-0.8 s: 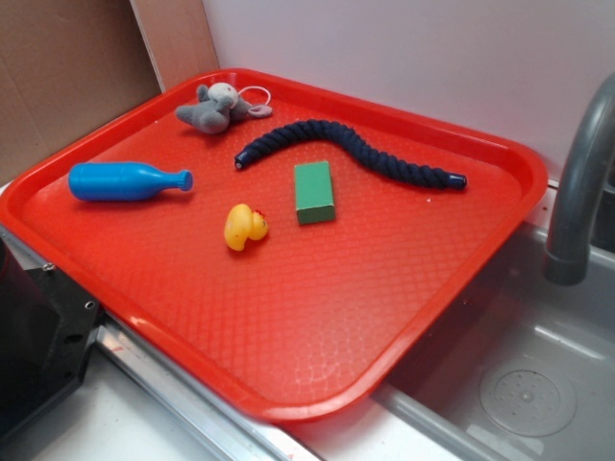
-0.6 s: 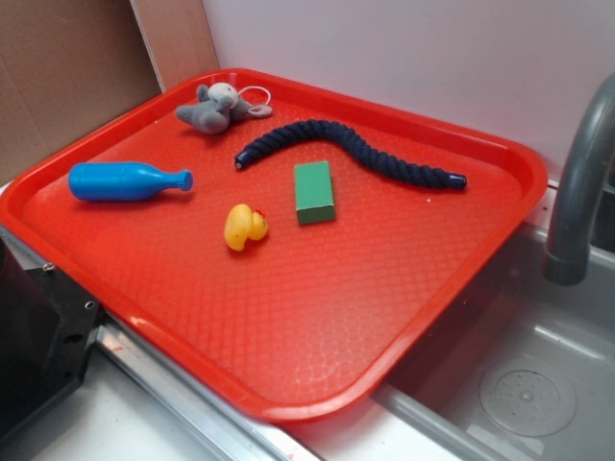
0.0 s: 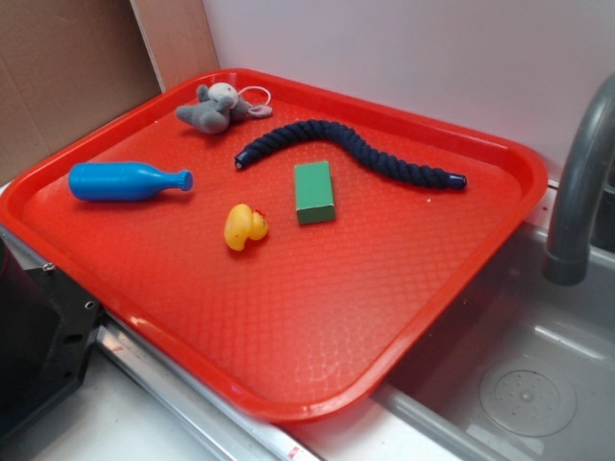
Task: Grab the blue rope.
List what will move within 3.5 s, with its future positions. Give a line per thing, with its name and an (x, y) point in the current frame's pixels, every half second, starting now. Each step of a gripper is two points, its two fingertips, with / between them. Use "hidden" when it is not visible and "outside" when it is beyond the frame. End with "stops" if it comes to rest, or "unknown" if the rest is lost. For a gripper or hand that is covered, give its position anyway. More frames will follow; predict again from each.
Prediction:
dark blue rope: (350, 152) (350, 152) (350, 152) (350, 152) (350, 152) (349, 153) (344, 150) (332, 120)
robot's right gripper: outside outside (257, 37)/(286, 68) (248, 86)/(277, 118) (251, 117)/(281, 149) (252, 135)/(275, 161) (253, 140)/(267, 154) (230, 68)/(249, 76)

